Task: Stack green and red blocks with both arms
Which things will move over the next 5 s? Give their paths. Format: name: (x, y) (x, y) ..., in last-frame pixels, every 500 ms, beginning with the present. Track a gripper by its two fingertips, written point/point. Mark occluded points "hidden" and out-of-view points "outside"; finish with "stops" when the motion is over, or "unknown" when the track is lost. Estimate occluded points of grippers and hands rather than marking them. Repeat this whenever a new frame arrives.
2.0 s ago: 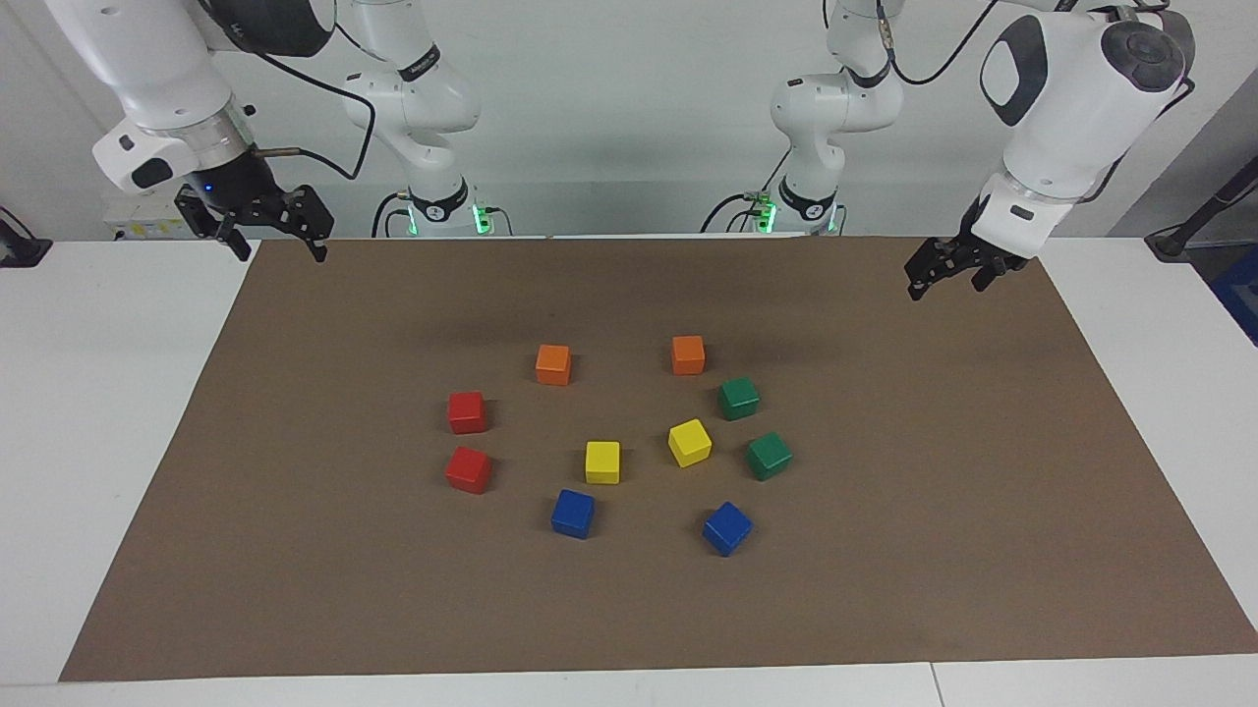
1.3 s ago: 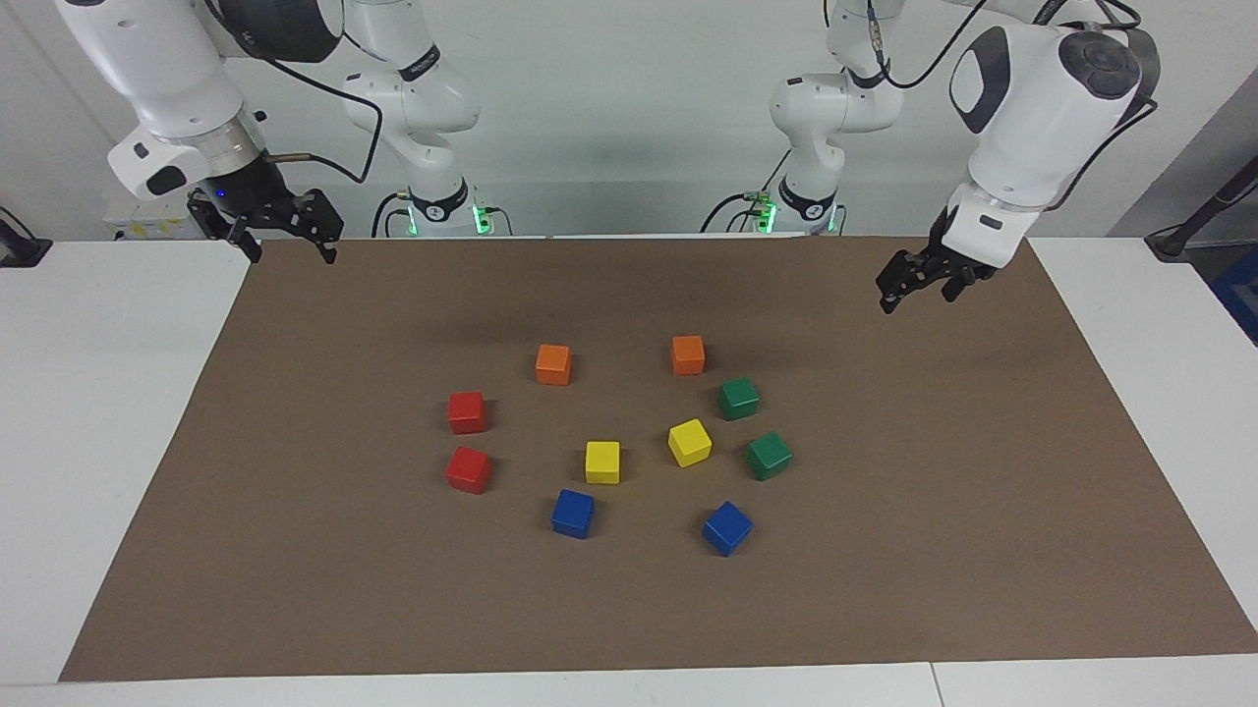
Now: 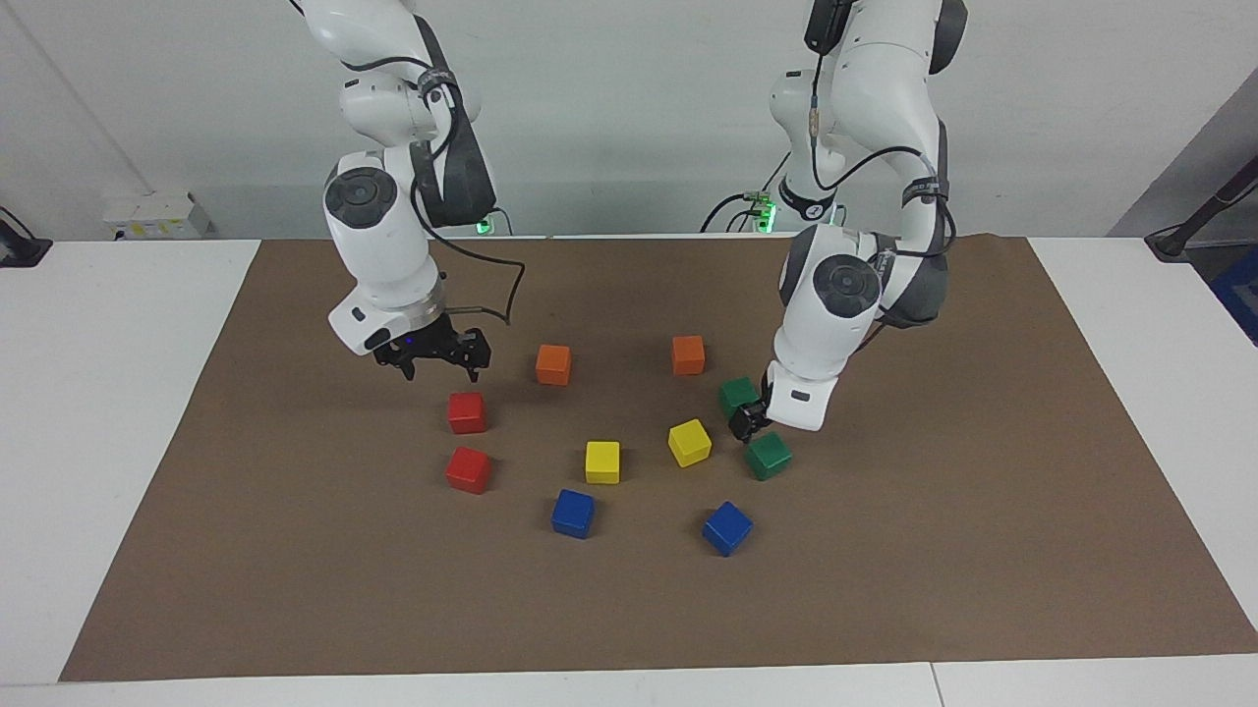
red block: (466, 410) (466, 410) (466, 411) (468, 412) (429, 414) (352, 416) (310, 414) (311, 422) (318, 430) (323, 434) (328, 436)
green block: (769, 456) (769, 456) (769, 455) (770, 452) (818, 443) (912, 427) (930, 421) (926, 420) stops
robot's left gripper: (750, 436)/(795, 412) (753, 468)/(796, 442) (754, 473)/(796, 448) (758, 470)/(787, 453) (825, 448)/(855, 437) (923, 427)/(956, 426) (910, 428)/(940, 427) (911, 425)/(940, 424) (907, 426)/(936, 425) (903, 424)/(954, 421) (840, 424)/(889, 410)
robot's right gripper: (411, 374)/(470, 376) (423, 397)/(479, 399) (439, 416)/(494, 417) (446, 420)/(492, 421) (454, 418)/(485, 418) (340, 421)/(376, 418) (285, 417)/(320, 412) (298, 430)/(332, 425) (307, 440)/(340, 435) stops

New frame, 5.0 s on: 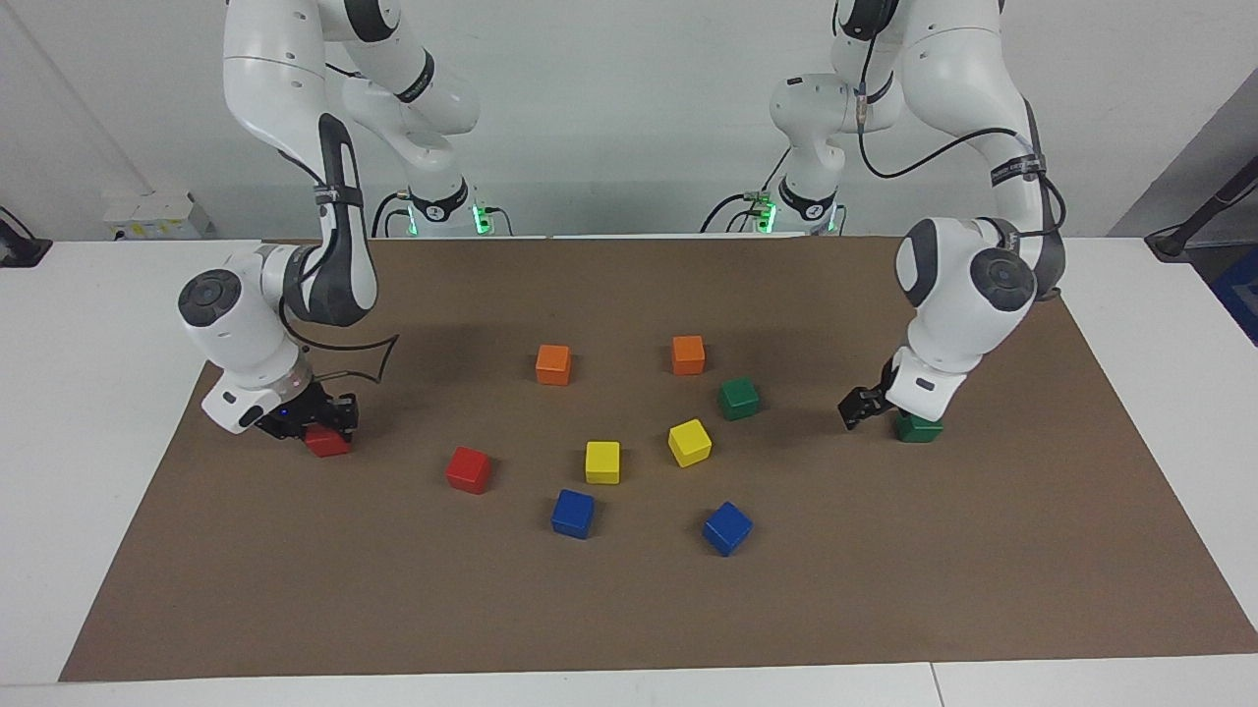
green block: (739, 397) (739, 397) (739, 397) (739, 397) (739, 397) (741, 398) (773, 392) (910, 397) (942, 402) (943, 410) (940, 412)
robot's left gripper: (849, 425)/(899, 412) (763, 413)/(811, 395) (718, 397)/(767, 384) (719, 399)/(767, 387) (715, 401)/(761, 386) (722, 401)/(748, 392) (803, 391)/(832, 383) (890, 392)/(920, 388) (924, 397)/(955, 396) (923, 407)/(953, 405) (921, 407)/(952, 406)
robot's right gripper: (312, 443)/(345, 438) (307, 443)/(350, 437) (283, 433)/(345, 424) (334, 423)/(399, 420) (386, 425)/(451, 429) (416, 454)/(477, 464) (424, 462)/(480, 474) (433, 455)/(487, 467) (436, 454)/(489, 464) (438, 458)/(490, 469) (435, 466)/(487, 477)

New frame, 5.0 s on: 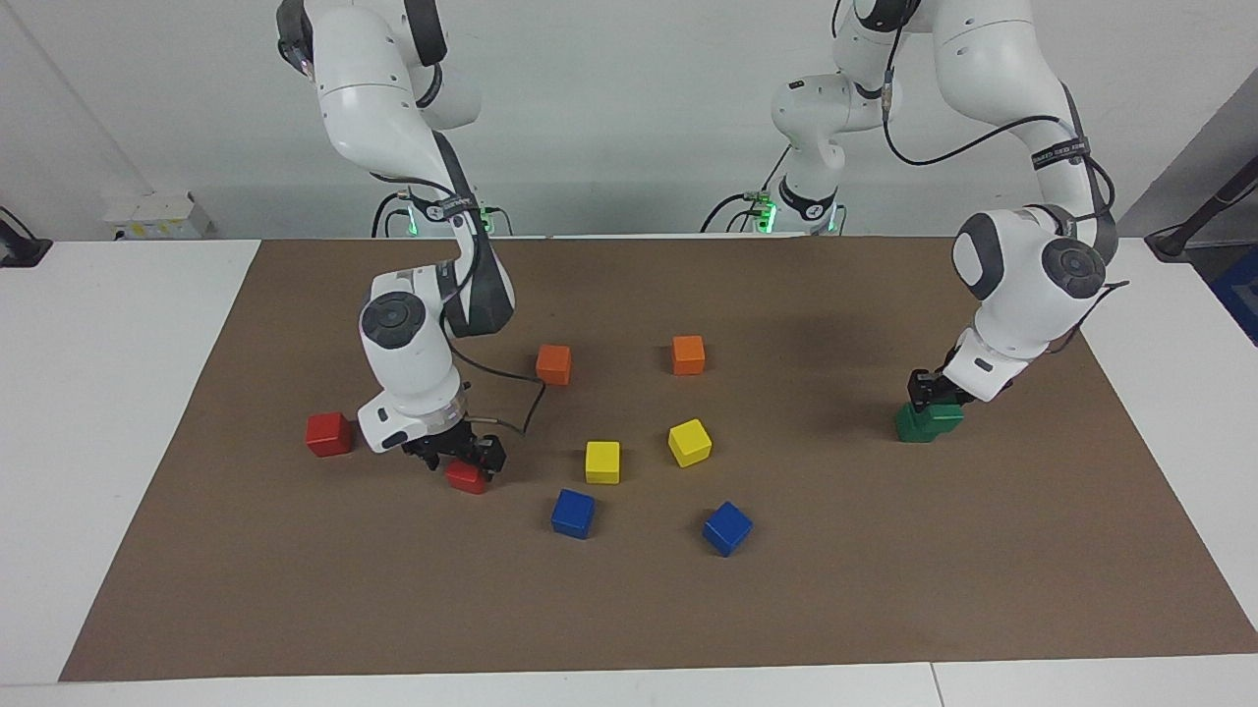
red block: (468, 469) (462, 469) (372, 436) (302, 413) (290, 411) (303, 417) stops
robot's left gripper: (921, 407)/(952, 406) (921, 407)/(952, 406) (907, 403)/(958, 401) (914, 398)/(968, 396) (929, 358)/(987, 355) (939, 313)/(999, 311) (932, 302)/(992, 300) (924, 298)/(984, 297) (917, 299)/(977, 298) (920, 298)/(980, 297) (931, 282)/(993, 282)
robot's right gripper: (435, 467)/(487, 477) (447, 472)/(477, 478) (382, 441)/(418, 443) (260, 410)/(300, 402) (278, 411)/(314, 403) (289, 422)/(325, 415) stops

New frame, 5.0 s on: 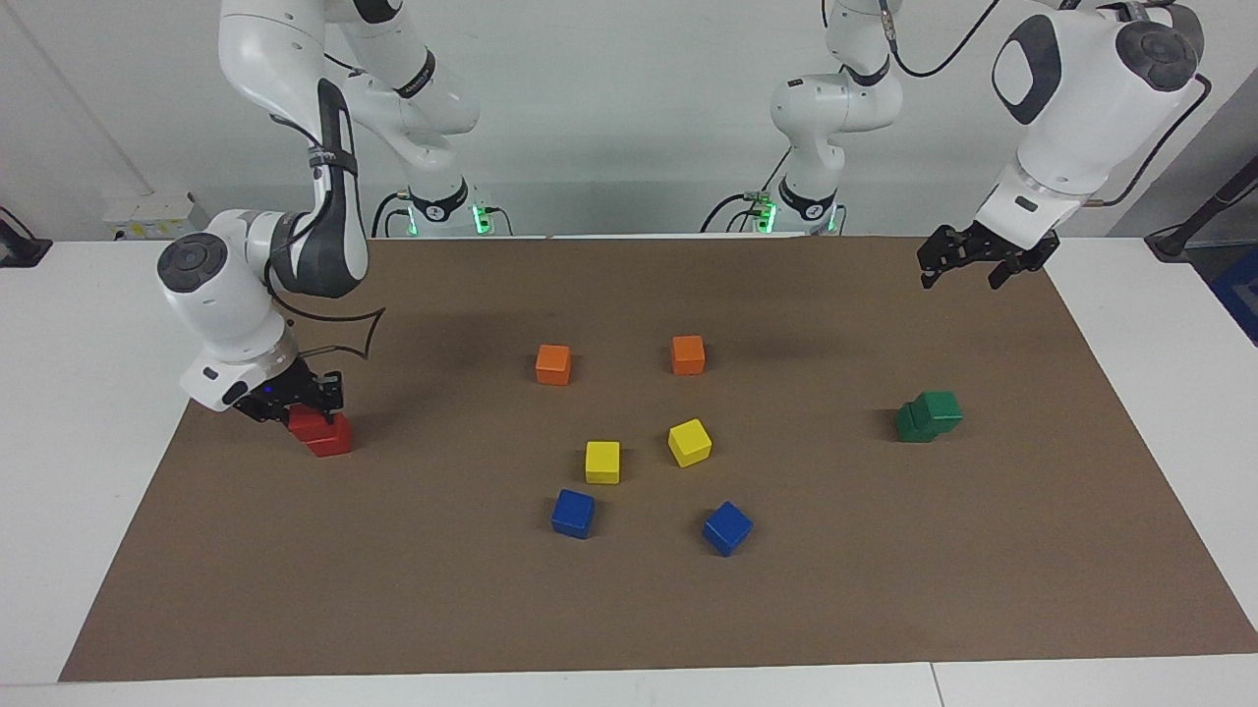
robot's right gripper: (294, 426)/(328, 420) (298, 426)/(332, 420) (297, 426)/(333, 420) (284, 425)/(345, 414) (270, 429)/(335, 418) (262, 372)/(333, 363) (270, 326)/(338, 320) (267, 292)/(336, 289) (261, 259)/(331, 256) stops

